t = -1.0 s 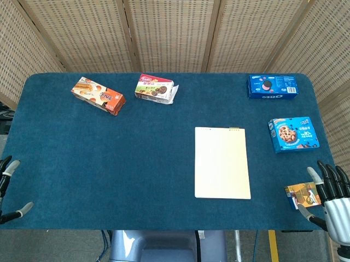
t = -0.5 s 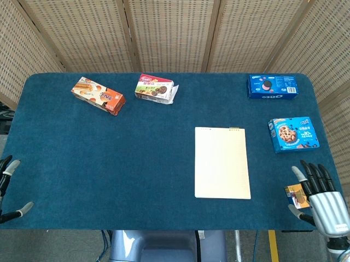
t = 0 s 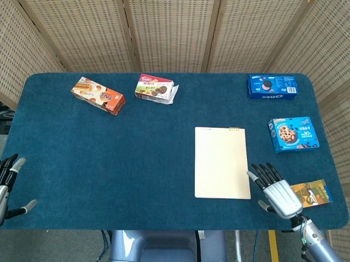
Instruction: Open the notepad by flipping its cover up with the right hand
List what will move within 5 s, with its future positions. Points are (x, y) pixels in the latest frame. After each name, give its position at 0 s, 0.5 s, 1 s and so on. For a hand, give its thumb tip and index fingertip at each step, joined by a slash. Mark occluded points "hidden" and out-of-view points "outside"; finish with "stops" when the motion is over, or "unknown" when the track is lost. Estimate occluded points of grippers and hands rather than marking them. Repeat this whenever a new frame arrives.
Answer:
cream-covered spiral notepad: (221, 163) (221, 163) (221, 163) (221, 162) (220, 160) (218, 156) (215, 152) (213, 151) (214, 153) (216, 163) (218, 188)
right robot hand: (259, 201)/(247, 172) (248, 199)/(234, 175) (240, 201)/(225, 179) (238, 199)/(224, 178) (237, 195)/(224, 175) (235, 189)/(225, 174) (231, 185)/(222, 170) (224, 176)/(211, 155) (222, 170)/(216, 160) (227, 177)/(223, 170) (233, 200)/(227, 193)

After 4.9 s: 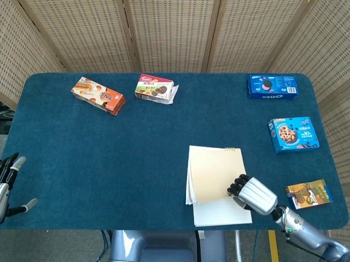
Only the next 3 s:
cream-covered spiral notepad: (218, 186) (218, 204) (217, 211) (217, 202) (219, 187) (217, 180) (214, 181)
left robot hand: (37, 199)/(25, 157) (38, 200)/(26, 158) (38, 200)/(26, 158) (37, 200)/(25, 158) (36, 198)/(24, 156) (40, 192)/(30, 151) (42, 192)/(33, 151)
right robot hand: (233, 197)/(227, 191) (234, 218)/(227, 211) (231, 212)/(225, 205) (235, 176)/(232, 164) (240, 143)/(242, 131) (235, 131)/(240, 115) (237, 115)/(243, 81)

